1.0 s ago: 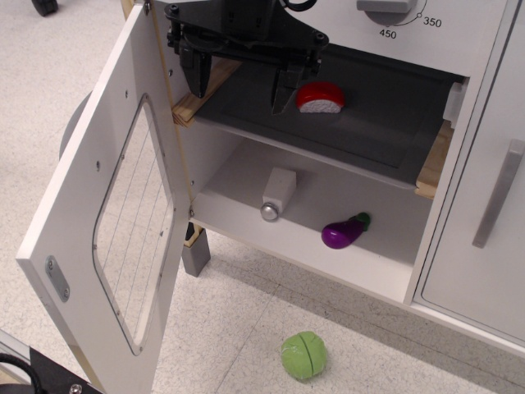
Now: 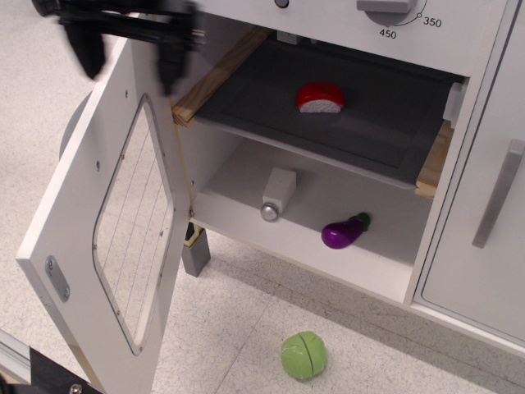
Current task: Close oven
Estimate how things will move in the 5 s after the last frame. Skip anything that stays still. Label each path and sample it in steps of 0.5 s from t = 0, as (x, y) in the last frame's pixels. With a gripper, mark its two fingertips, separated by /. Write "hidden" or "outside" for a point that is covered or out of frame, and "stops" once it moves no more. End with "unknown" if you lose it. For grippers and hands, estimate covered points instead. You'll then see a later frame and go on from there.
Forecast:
white oven door with window and gray handle: (120, 220) (148, 218) (177, 215) (208, 211) (251, 197) (249, 199) (249, 199) (261, 189) (285, 165) (296, 151) (299, 147)
black robot gripper: (93, 78)/(168, 93) (117, 91)/(191, 96) (142, 103)/(214, 99) (173, 113)/(244, 100) (231, 114)/(302, 97) (208, 132)/(287, 135) (202, 192)/(273, 209) (233, 214)/(299, 233) (290, 192)/(355, 204) (314, 174)/(375, 184) (322, 169)/(382, 178)

